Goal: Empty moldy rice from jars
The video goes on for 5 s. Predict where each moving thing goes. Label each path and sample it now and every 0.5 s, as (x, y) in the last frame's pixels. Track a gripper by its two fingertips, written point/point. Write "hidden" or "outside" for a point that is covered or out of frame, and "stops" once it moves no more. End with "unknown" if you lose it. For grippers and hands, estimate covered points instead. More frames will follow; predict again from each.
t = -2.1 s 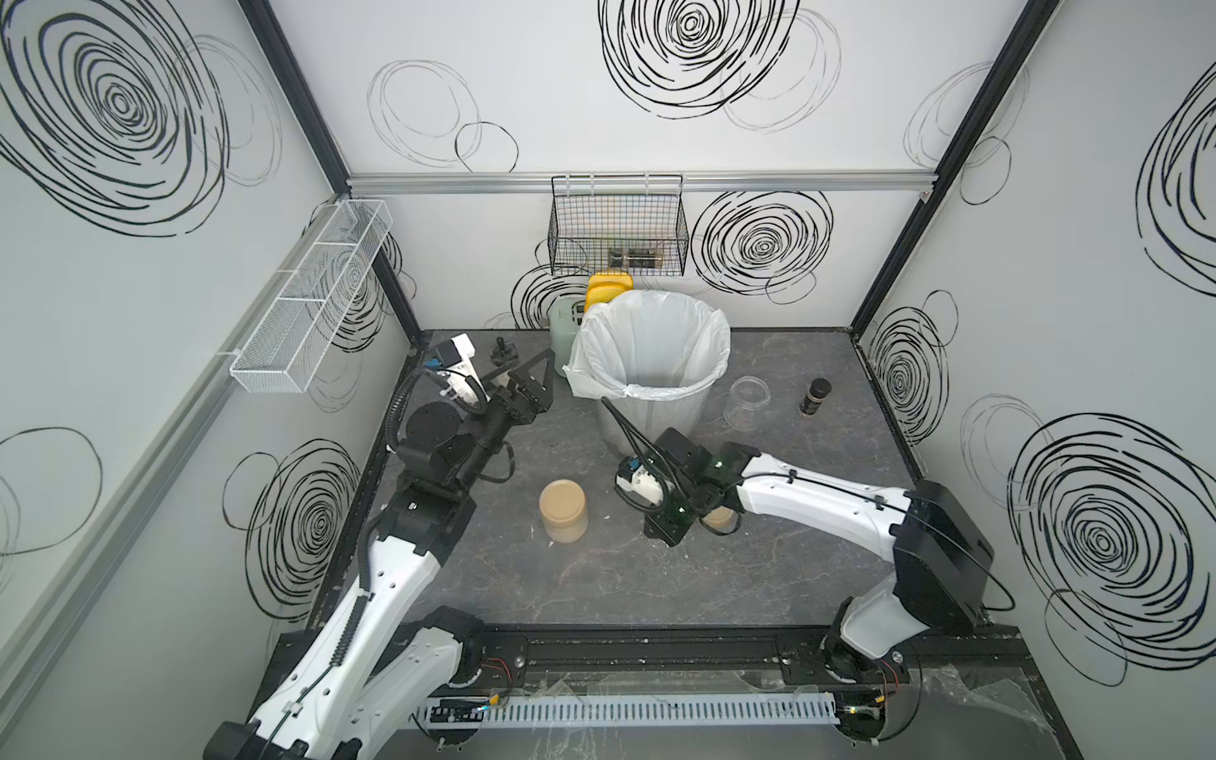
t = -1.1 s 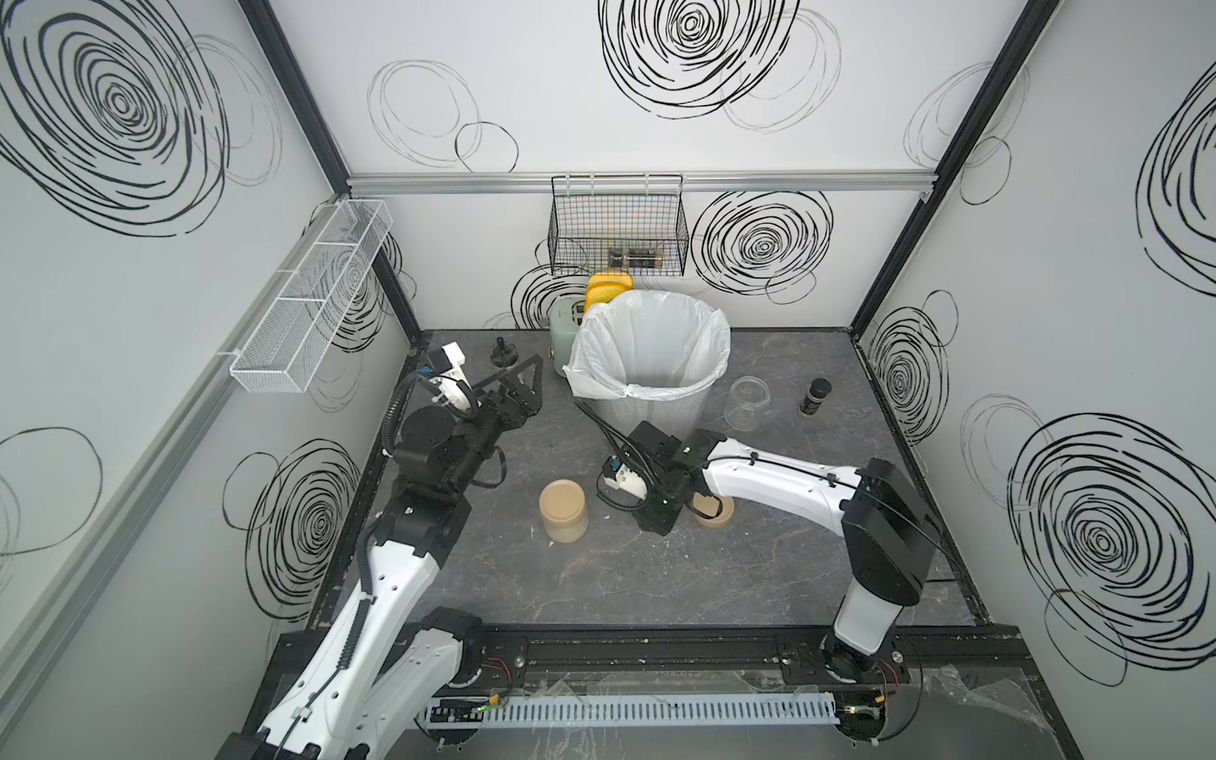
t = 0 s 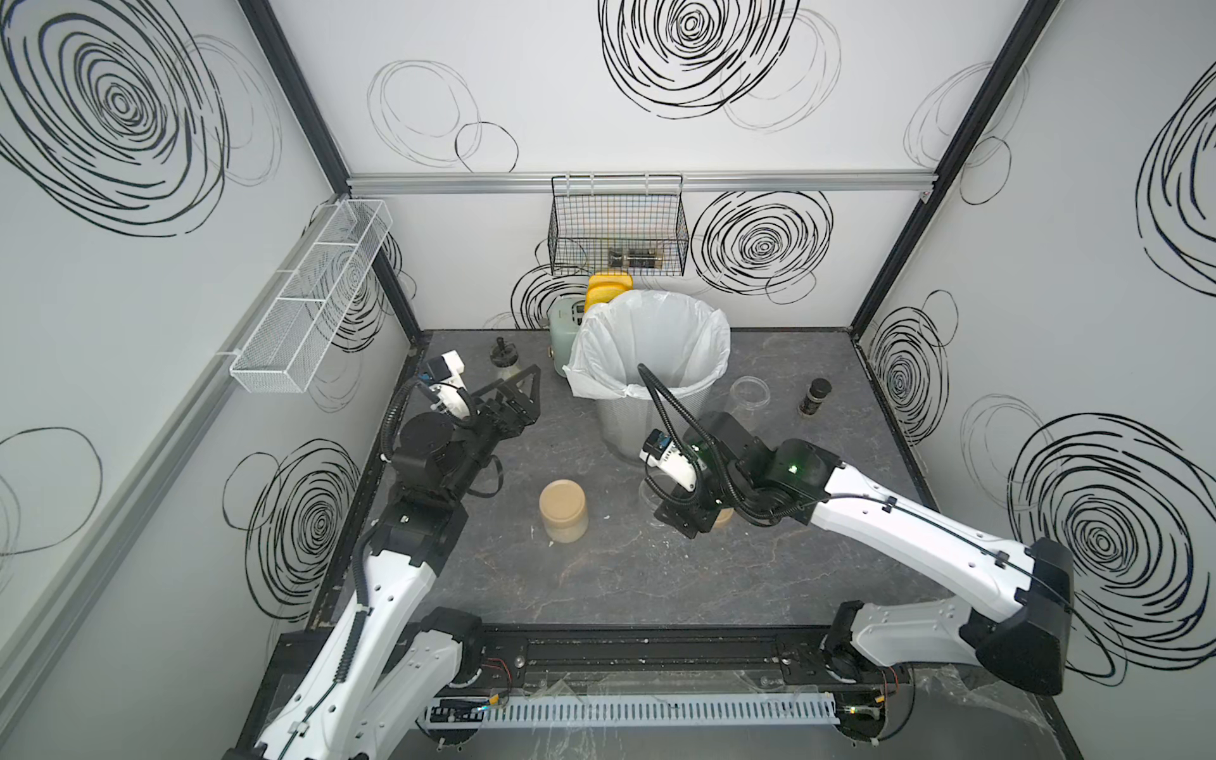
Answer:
glass jar with rice: (564, 517) (564, 517) (564, 517) (564, 517) (563, 517) (565, 517) (592, 502) (666, 458) (709, 435) (705, 445) (702, 450)
tan jar lid: (562, 502) (562, 502) (562, 502) (562, 501) (560, 500) (562, 500) (595, 483) (684, 439) (735, 416) (728, 425) (723, 429)
left gripper: (540, 367)/(505, 374) (529, 376)/(497, 385) (519, 386)/(489, 395) (513, 392)/(484, 401) (513, 394)/(484, 402) (513, 395)/(485, 403) (533, 405)/(505, 405) (621, 452)/(599, 418) (685, 479)/(665, 420) (709, 478)/(685, 415) (720, 479)/(695, 418)
right gripper: (657, 515)/(675, 477) (616, 518)/(633, 479) (574, 521)/(591, 481) (549, 523)/(565, 483) (548, 525)/(561, 483) (550, 527)/(562, 482) (580, 514)/(597, 466) (656, 464)/(687, 419) (700, 438)/(738, 395) (697, 448)/(733, 405) (696, 455)/(733, 410)

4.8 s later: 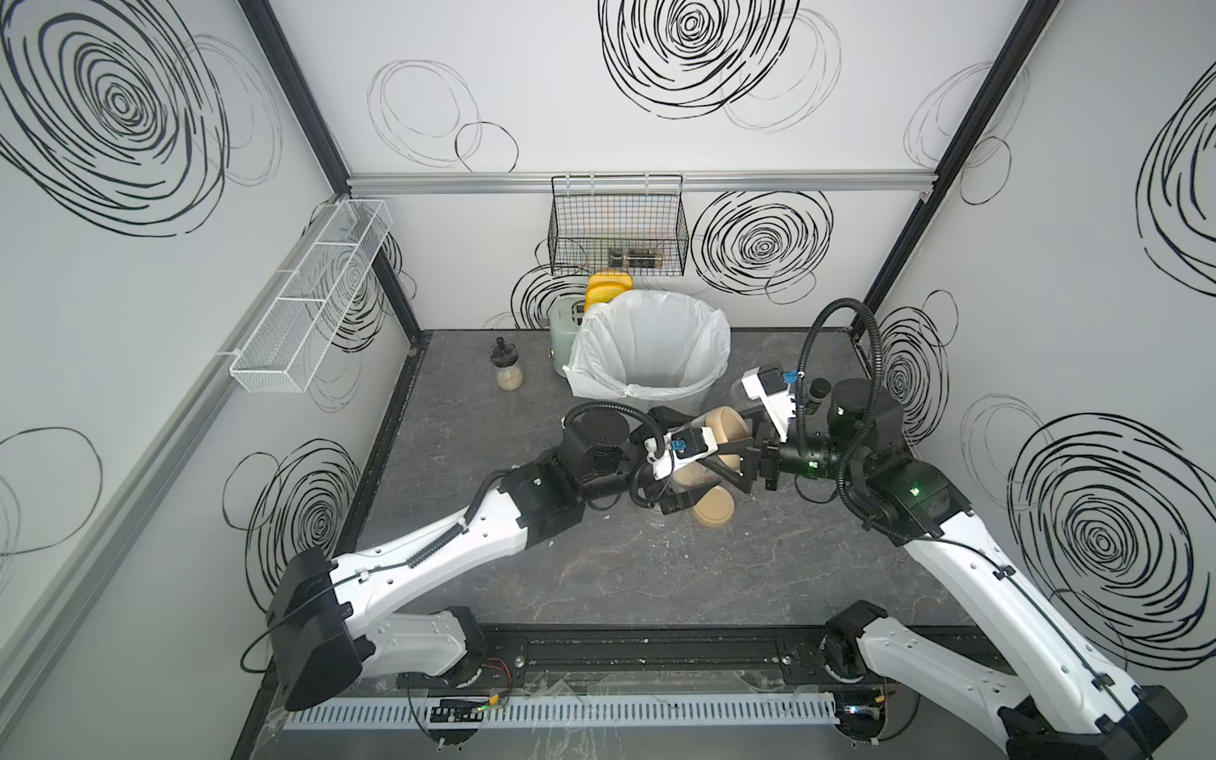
glass jar with rice: (703, 450) (702, 450) (695, 448) (686, 445) (680, 441) (674, 437) (672, 437) (673, 439) (673, 448) (677, 473) (677, 477)
tan jar lid: (724, 429) (723, 429) (717, 427) (709, 424) (701, 419) (694, 415) (691, 413) (693, 414) (694, 423) (698, 446) (699, 448)
left gripper: (720, 479)/(695, 418) (719, 479)/(694, 418) (714, 477)/(686, 417) (707, 475)/(675, 416) (703, 470)/(668, 414) (699, 465)/(661, 412) (699, 464)/(658, 411) (701, 465)/(659, 412) (699, 478)/(659, 421) (698, 509)/(658, 442) (698, 512)/(658, 446)
right gripper: (697, 454)/(733, 410) (695, 455)/(733, 410) (692, 456)/(731, 410) (690, 456)/(726, 410) (690, 446)/(722, 403) (690, 436)/(719, 396) (682, 429)/(707, 390) (674, 429)/(698, 389) (676, 442)/(695, 396) (690, 475)/(690, 413) (692, 490)/(700, 413)

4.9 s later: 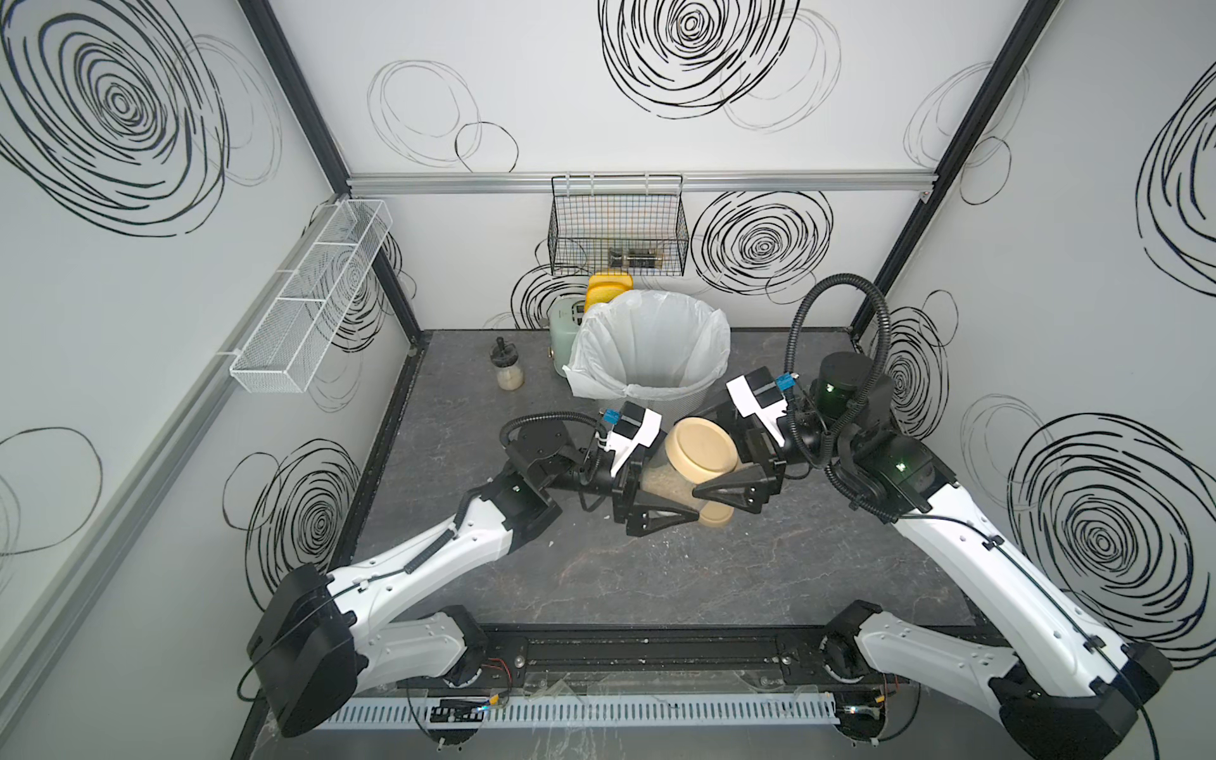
glass jar with rice: (678, 479) (671, 467) (667, 450) (668, 443) (678, 446) (683, 448) (684, 450) (685, 459) (686, 474) (687, 488) (688, 493)
tan jar lid: (701, 450) (690, 437) (685, 426) (687, 422) (695, 423) (700, 424) (702, 425) (705, 434) (709, 447) (713, 460) (713, 465)
left gripper: (699, 515)/(659, 448) (695, 500)/(652, 439) (692, 478)/(650, 423) (687, 473)/(653, 420) (695, 476)/(661, 423) (699, 478)/(666, 425) (701, 478)/(666, 426) (702, 488)/(666, 432) (700, 507)/(668, 444) (698, 526)/(670, 455) (697, 533)/(671, 459)
right gripper: (692, 492)/(699, 414) (693, 481)/(705, 408) (700, 465)/(711, 415) (701, 446)/(722, 407) (695, 435)/(721, 399) (691, 434)/(716, 397) (689, 436)/(713, 398) (693, 449)/(709, 405) (702, 469)/(703, 414) (711, 490)/(698, 424) (714, 498)/(694, 426)

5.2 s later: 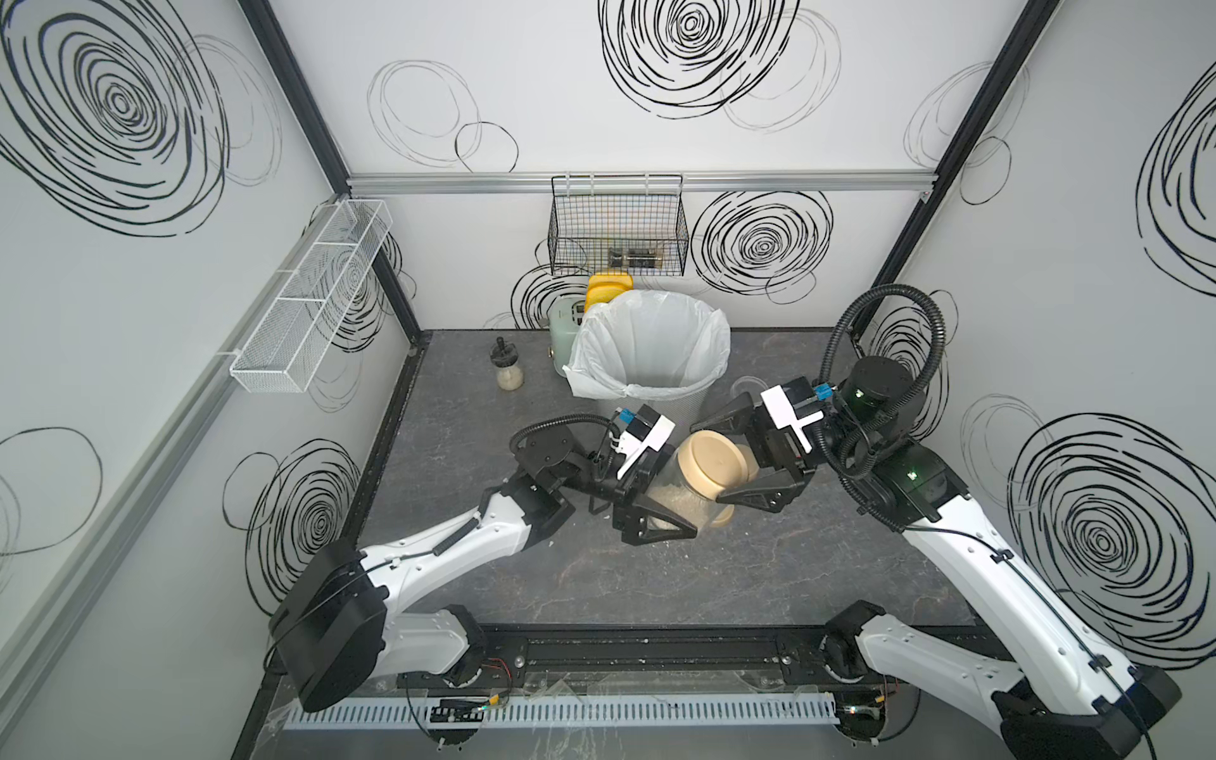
glass jar with rice: (688, 492) (686, 488) (686, 483) (683, 478) (669, 471) (658, 465) (650, 463) (645, 463) (639, 462) (637, 459) (627, 437)
tan jar lid: (712, 465) (712, 462) (714, 453) (721, 437) (740, 414) (774, 415) (787, 427) (789, 439) (790, 452) stops
left gripper: (697, 532)/(671, 458) (697, 530)/(671, 454) (700, 524)/(670, 449) (698, 517)/(666, 444) (682, 517)/(652, 441) (673, 510)/(639, 434) (666, 508)/(629, 431) (661, 508)/(624, 431) (656, 509)/(619, 431) (654, 505)/(616, 428) (648, 480)/(606, 413)
right gripper: (714, 498)/(693, 426) (714, 496)/(693, 422) (715, 488)/(695, 415) (719, 471)/(707, 400) (729, 442)/(734, 381) (756, 425)/(783, 391) (768, 426)/(800, 406) (769, 435)/(797, 417) (769, 445)/(795, 429) (766, 440)/(791, 424) (772, 415)/(797, 398)

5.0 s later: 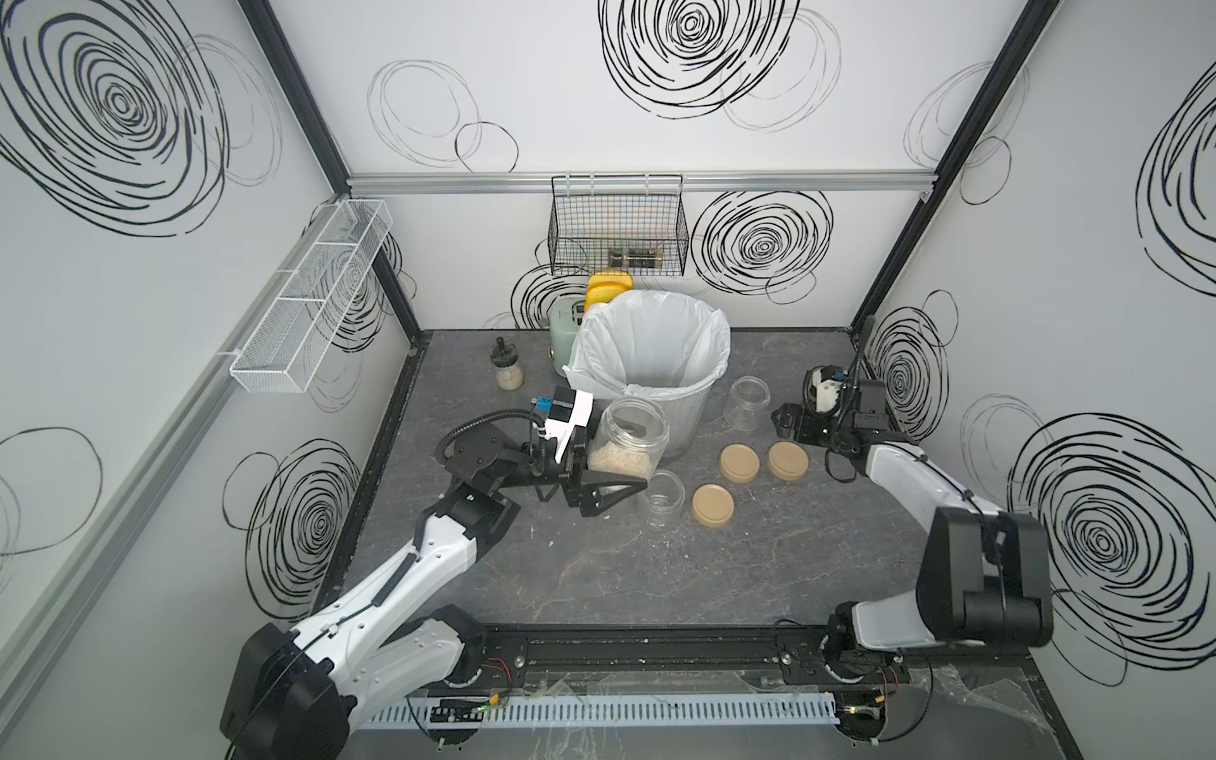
glass jar with rice: (627, 441) (629, 388) (633, 363) (642, 354) (643, 345) (644, 336) (646, 335) (648, 336) (651, 334) (655, 331) (659, 320)
left gripper: (648, 484)/(606, 416) (654, 418)/(610, 372) (656, 391)/(614, 350) (659, 381)/(624, 335) (658, 372)/(628, 326) (657, 364)/(631, 317) (658, 362)/(634, 314) (659, 365)/(642, 308) (656, 366)/(642, 307) (652, 367)/(641, 304) (655, 370)/(646, 293)
right gripper: (771, 418)/(794, 401) (785, 372)/(828, 355) (747, 389)/(775, 350) (725, 365)/(738, 321) (689, 360)/(700, 324) (657, 356)/(667, 328) (651, 348)/(665, 322) (650, 350)/(665, 319) (651, 352)/(667, 320) (652, 353)/(669, 321) (659, 345)/(679, 312)

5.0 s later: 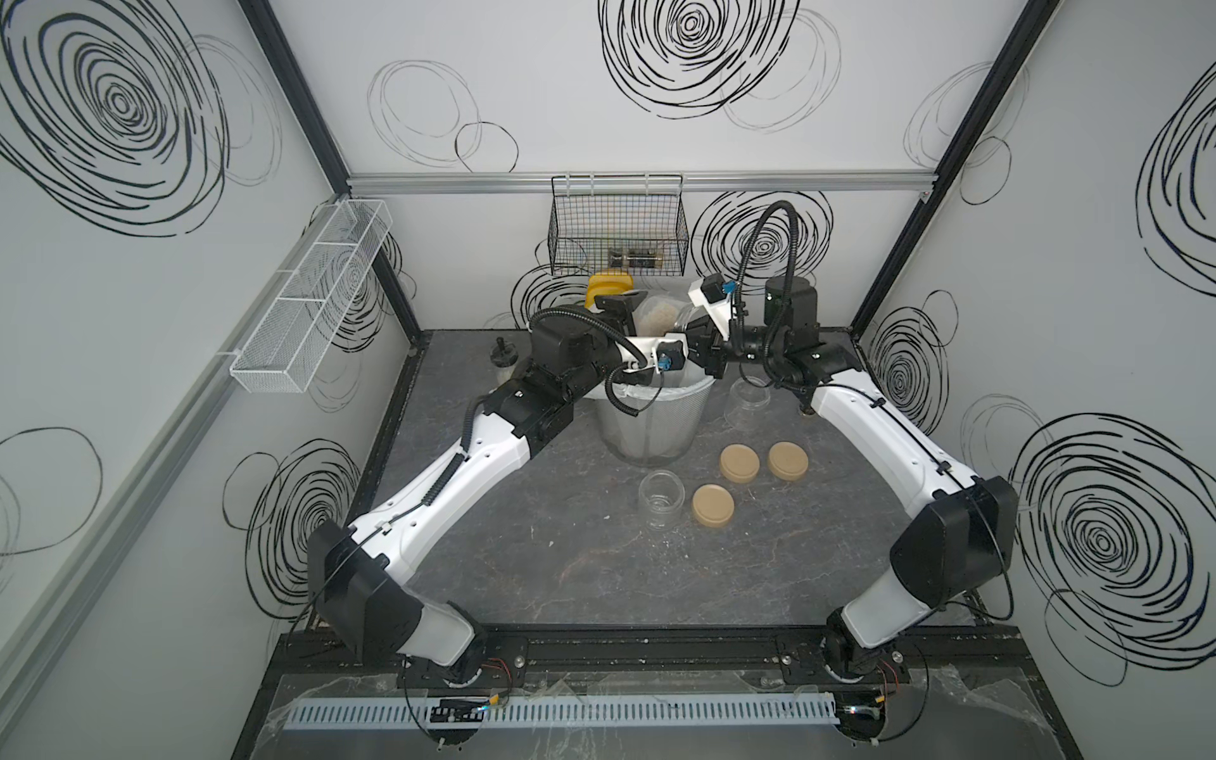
glass jar with rice: (659, 319) (663, 317) (662, 306) (661, 291) (659, 299) (667, 310) (667, 315) (665, 314) (657, 314) (645, 313) (640, 327)
left gripper: (656, 370)/(646, 293) (644, 350)/(608, 275) (614, 275)/(568, 272) (611, 271)/(585, 287) (649, 283)/(647, 330) (661, 277)/(656, 348) (659, 272)/(656, 348) (658, 272)/(654, 347) (647, 271)/(643, 344) (632, 269)/(621, 340) (636, 283)/(612, 350)
right gripper: (659, 344)/(680, 312) (661, 340)/(684, 308) (661, 327)/(684, 297) (657, 313)/(681, 284) (650, 320)/(676, 292) (654, 331)/(680, 304) (657, 336)/(684, 312) (658, 341)/(687, 314) (676, 365)/(698, 324) (741, 399)/(771, 367) (764, 446)/(800, 427)

